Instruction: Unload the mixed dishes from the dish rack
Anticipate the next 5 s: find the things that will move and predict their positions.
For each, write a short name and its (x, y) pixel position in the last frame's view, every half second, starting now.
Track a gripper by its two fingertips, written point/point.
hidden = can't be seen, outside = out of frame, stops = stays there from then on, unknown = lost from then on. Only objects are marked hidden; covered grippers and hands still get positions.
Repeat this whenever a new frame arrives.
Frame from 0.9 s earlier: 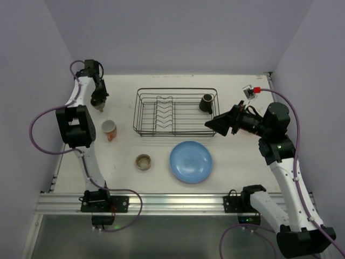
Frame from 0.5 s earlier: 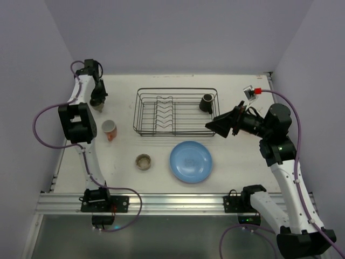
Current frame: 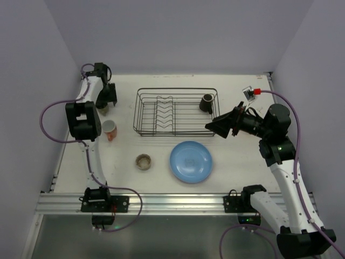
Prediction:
black mug with brown interior: (206, 103) (206, 103) (206, 103) (206, 103) (206, 103) (206, 103) (206, 103) (205, 104) (204, 103) (202, 101) (199, 101)
robot's left gripper: (104, 107)/(114, 106) (96, 96)/(114, 93) (121, 110)/(141, 111) (115, 128)/(134, 131) (121, 128)/(138, 133) (122, 128)/(140, 133) (123, 128)/(141, 134) (123, 128)/(141, 134) (123, 128)/(141, 134) (124, 128)/(141, 134) (150, 112)/(159, 117)
robot's right gripper: (206, 125)/(213, 119) (205, 121)/(214, 117) (199, 104)/(214, 104) (199, 94)/(215, 90) (200, 103)/(214, 96) (201, 102)/(213, 97) (201, 101)/(211, 96) (201, 103)/(210, 99) (200, 102)/(210, 99) (198, 101)/(208, 99) (198, 97)/(205, 97)

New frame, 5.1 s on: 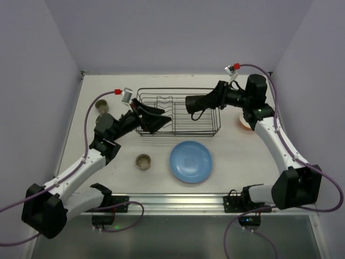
black mug with brown interior: (196, 105) (197, 110) (198, 111) (181, 110) hidden (119, 147) (120, 148) (121, 151) stops
robot's left gripper: (164, 110)/(170, 117) (187, 105)/(191, 114) (198, 113)/(198, 113) (187, 112)/(187, 112) (140, 133)/(140, 133) (124, 146)/(125, 146) (127, 148)/(128, 148) (121, 154)/(134, 154) (119, 141)/(137, 141) (99, 118)/(121, 115) (65, 125)/(91, 119)
robot's right gripper: (197, 102)/(201, 101) (200, 109)/(200, 106) (200, 111)/(200, 107) (202, 105)/(209, 101) (213, 110)/(227, 107) (213, 114)/(227, 109) (213, 118)/(226, 111) (213, 120)/(226, 112) (212, 119)/(225, 111) (228, 115)/(248, 114) (253, 133)/(277, 135)

